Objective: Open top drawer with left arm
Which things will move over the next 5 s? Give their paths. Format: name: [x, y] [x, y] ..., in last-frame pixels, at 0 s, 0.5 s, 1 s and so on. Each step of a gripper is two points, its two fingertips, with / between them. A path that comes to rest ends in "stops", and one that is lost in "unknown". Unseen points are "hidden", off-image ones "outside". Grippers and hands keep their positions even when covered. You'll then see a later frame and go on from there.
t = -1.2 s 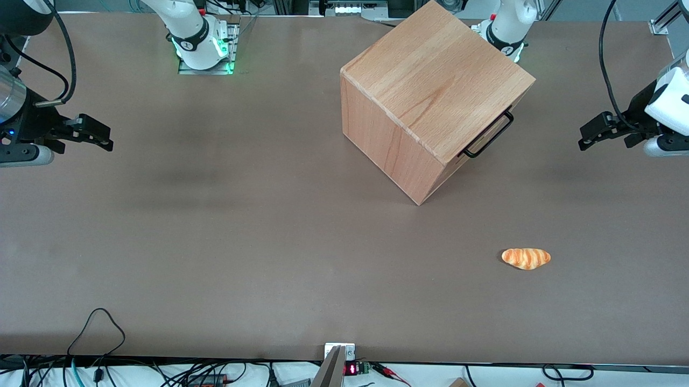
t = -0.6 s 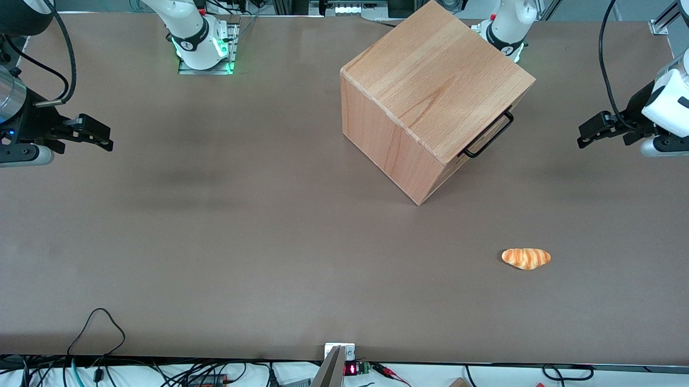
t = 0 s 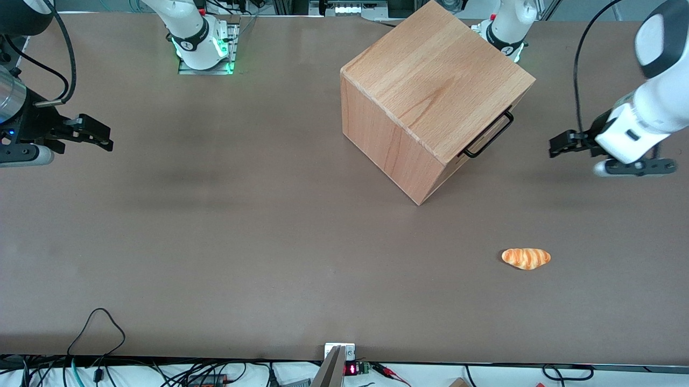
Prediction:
wooden top drawer with black handle: [441, 102] [441, 102] [441, 102] [441, 102] [441, 102] [441, 102] [441, 102] [441, 102] [441, 102] [445, 105] [464, 120]
gripper: [552, 153]/[590, 152] [516, 144]/[548, 151] [496, 139]/[527, 150] [496, 136]/[524, 152] [496, 133]/[522, 153] [493, 131]/[518, 153] [492, 131]/[516, 154] [492, 133]/[516, 157] [490, 136]/[512, 159] [487, 138]/[510, 162] [512, 155]/[537, 175]

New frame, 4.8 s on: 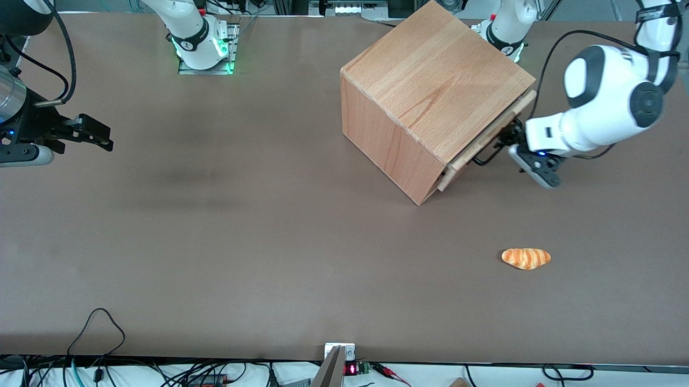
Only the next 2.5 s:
wooden top drawer with black handle: [451, 110] [491, 143] [512, 160] stops
gripper: [497, 146]/[520, 168] [545, 175]/[575, 192] [577, 192]/[613, 208] [595, 180]/[634, 193] [612, 134]/[655, 137] [613, 129]/[656, 130]

